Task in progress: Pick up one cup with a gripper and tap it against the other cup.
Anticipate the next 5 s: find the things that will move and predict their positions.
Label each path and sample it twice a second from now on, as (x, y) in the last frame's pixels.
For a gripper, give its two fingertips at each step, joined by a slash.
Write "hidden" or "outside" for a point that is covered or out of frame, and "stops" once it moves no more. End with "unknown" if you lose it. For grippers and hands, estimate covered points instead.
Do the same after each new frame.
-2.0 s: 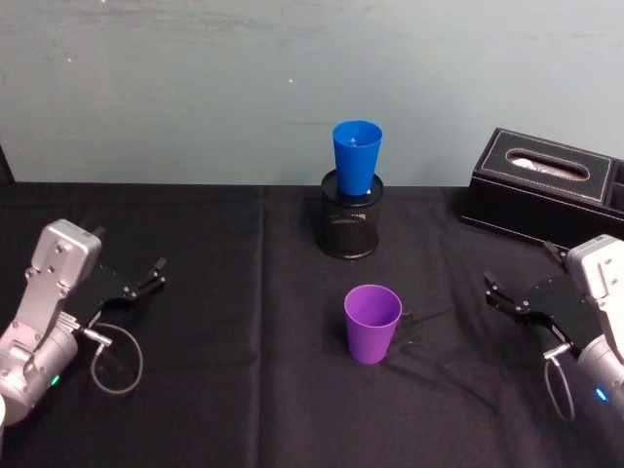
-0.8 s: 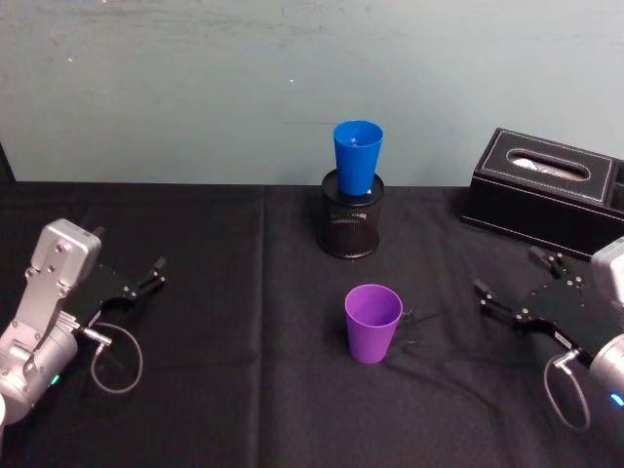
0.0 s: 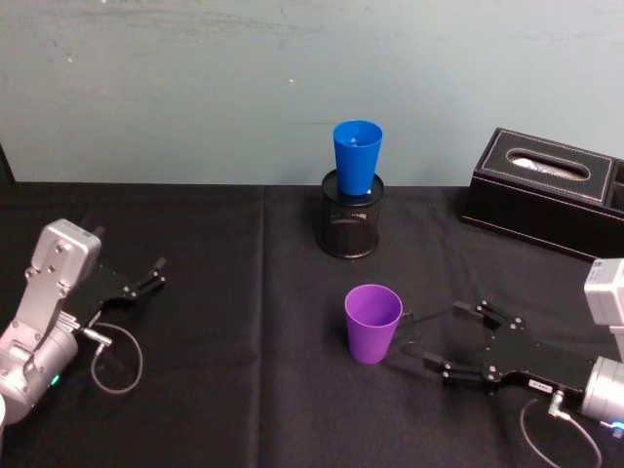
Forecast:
purple plastic cup: (371, 323) (371, 323) (371, 323) (371, 323) (371, 322) (371, 322) (371, 321) (371, 321) (371, 321) (371, 321) (370, 301)
robot's right gripper: (428, 362)/(456, 313) (397, 360)/(424, 312) (369, 347)/(397, 302) (352, 336)/(381, 294) (353, 332)/(379, 294) (355, 328)/(377, 298) stops

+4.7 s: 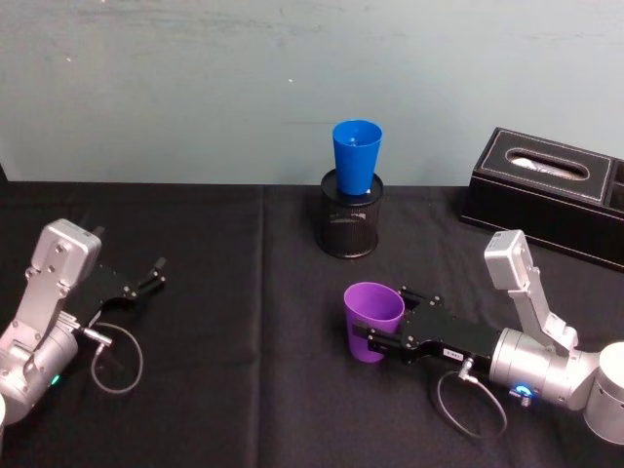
purple plastic cup: (371, 321) (369, 288) (366, 254) (365, 244) (365, 236) (365, 236) (365, 236) (365, 236) (365, 235) (362, 212) (357, 186)
robot's right gripper: (356, 328)/(377, 298) (351, 320)/(372, 288) (349, 263)/(370, 231) (347, 244)/(367, 210) (347, 244)/(367, 210) (348, 244)/(368, 210) (348, 244)/(368, 210) (348, 244)/(368, 210) (348, 244)/(368, 210) (345, 217)/(368, 188) (338, 189)/(364, 165)

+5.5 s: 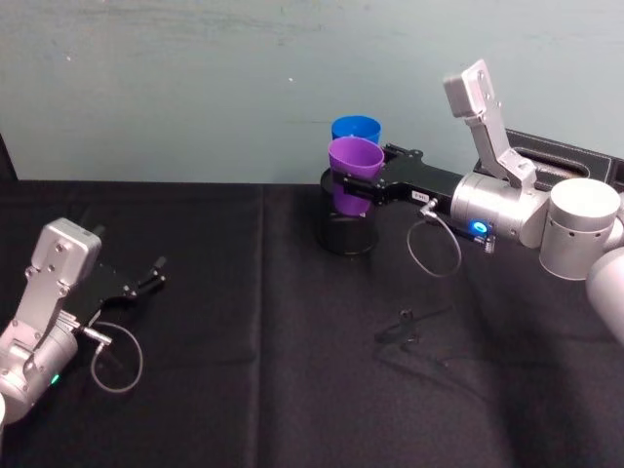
purple plastic cup: (355, 175) (353, 171) (353, 171) (353, 171) (353, 171) (353, 171) (354, 173) (360, 188) (371, 232) (371, 259) (368, 264)
robot's right gripper: (336, 176)/(362, 155) (334, 171)/(361, 150) (334, 172)/(360, 150) (334, 172)/(361, 151) (334, 172)/(361, 151) (334, 172)/(361, 151) (335, 172)/(361, 151) (342, 188)/(365, 163) (354, 241)/(374, 209) (356, 268)/(374, 234) (352, 274)/(370, 239)

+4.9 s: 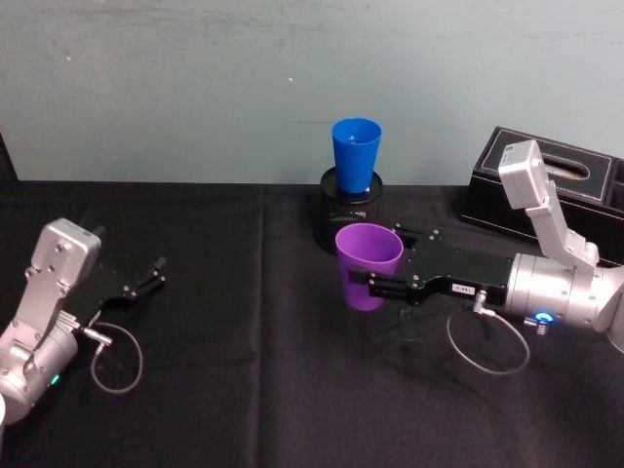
purple plastic cup: (368, 264) (369, 264) (369, 264) (369, 264) (367, 268) (366, 284) (365, 304) (365, 312) stops
robot's right gripper: (352, 274)/(369, 240) (353, 274)/(370, 239) (353, 273)/(370, 239) (353, 273)/(370, 239) (353, 274)/(370, 239) (350, 300)/(366, 263) (350, 320)/(366, 284) stops

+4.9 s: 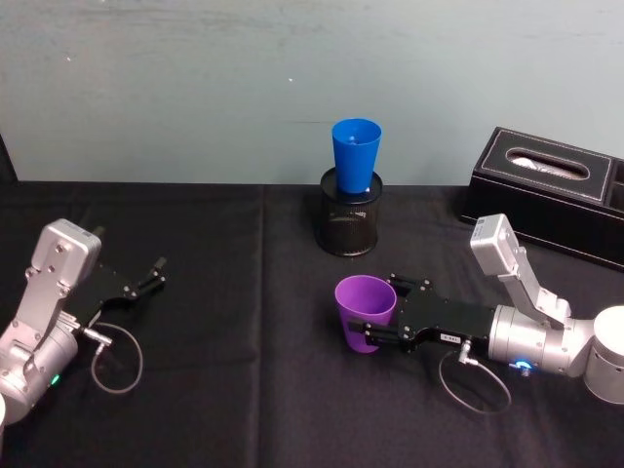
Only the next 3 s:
robot's right gripper: (351, 324)/(367, 289) (350, 326)/(368, 287) (349, 330)/(371, 281) (376, 244)/(418, 206) (418, 235)/(469, 207) stops

